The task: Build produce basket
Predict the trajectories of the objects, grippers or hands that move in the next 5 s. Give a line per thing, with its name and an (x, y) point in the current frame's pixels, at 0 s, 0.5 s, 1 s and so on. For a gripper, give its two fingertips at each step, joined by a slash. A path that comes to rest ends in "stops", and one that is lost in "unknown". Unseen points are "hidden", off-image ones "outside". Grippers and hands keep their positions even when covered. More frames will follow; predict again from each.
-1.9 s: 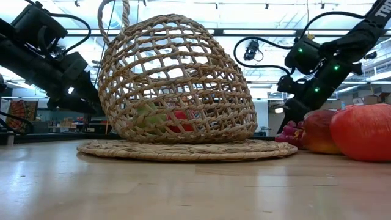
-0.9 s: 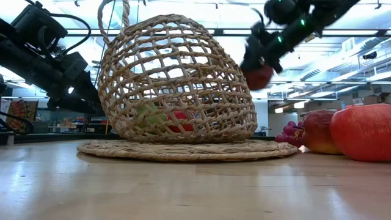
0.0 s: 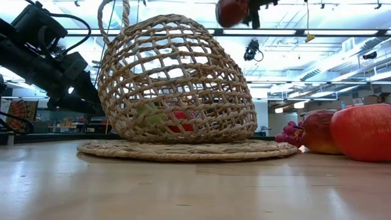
dark red apple: (232, 12) (216, 9) (201, 7) (201, 4) (195, 10) (167, 29) (166, 66) (176, 87) (202, 112) (224, 116) (222, 117)
robot's right gripper: outside/(220, 14) outside (185, 19)/outside outside outside (152, 26)/(164, 22) (148, 73)/(146, 61) (161, 87)/(157, 78) (157, 74)/(157, 63) (180, 28)/(190, 17) (220, 35)/(231, 30)

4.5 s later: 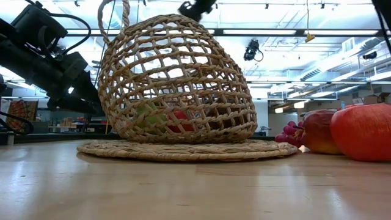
robot's right gripper: (180, 28)/(190, 17) (220, 35)/(231, 30) (241, 50)/(253, 48) (243, 52)/(250, 53) (243, 63)/(247, 61) (243, 87)/(247, 86) (237, 107)/(244, 106) (228, 121)/(235, 121) (229, 132)/(236, 131) (230, 131)/(235, 130) (237, 109)/(244, 108)

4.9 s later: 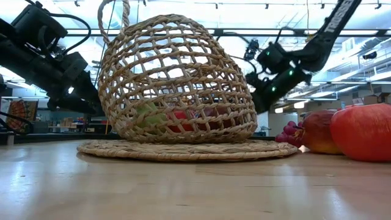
red-orange peach: hidden hidden (238, 26) (233, 30) (232, 32) (233, 31) (231, 30) (228, 11) (227, 0) (221, 1) (198, 4)
robot's right gripper: (235, 117)/(242, 116) (241, 59)/(244, 63) (237, 21)/(236, 26) (227, 33)/(229, 28) (230, 39)/(229, 20) (231, 39)/(230, 17) (225, 19)/(233, 32) outside/(225, 15) outside/(225, 5) outside/(223, 7) outside/(195, 12)

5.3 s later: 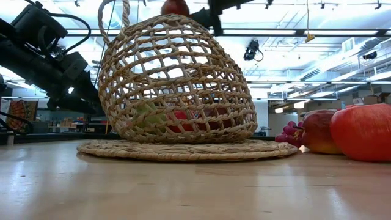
red-orange peach: (175, 10) (167, 35) (157, 62) (155, 82) (150, 79) (155, 79) (169, 93) (188, 114) stops
robot's right gripper: outside/(177, 19) (156, 30)/(166, 43) (149, 52)/(158, 63) (148, 74)/(156, 82) (143, 70)/(151, 77) (147, 74)/(156, 76) (146, 76)/(158, 79) (151, 46)/(163, 53) (178, 32)/(188, 38) (201, 27)/(210, 25) (224, 30)/(232, 25)

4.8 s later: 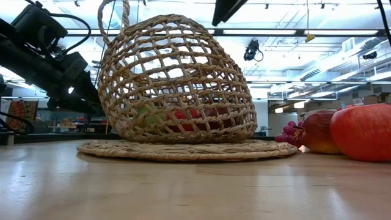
robot's right gripper: (216, 24)/(224, 21) (245, 47)/(252, 39) (263, 68)/(272, 63) (268, 79)/(276, 79) (269, 85)/(276, 87) (283, 105)/(283, 110) (307, 93)/(295, 106) (373, 69)/(334, 92) (383, 107)/(339, 107) (382, 118)/(341, 117) (385, 122)/(342, 122)

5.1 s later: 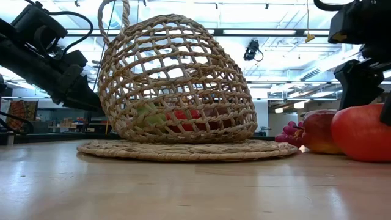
bright red apple: (370, 133) (368, 133) (366, 133) (328, 95) (281, 48) (246, 18) hidden hidden hidden hidden hidden
robot's right gripper: (386, 122)/(342, 122) (376, 121)/(336, 121) (374, 125)/(335, 125) (365, 97)/(325, 107) (283, 41)/(267, 41) (240, 16)/(245, 7) outside outside outside outside outside

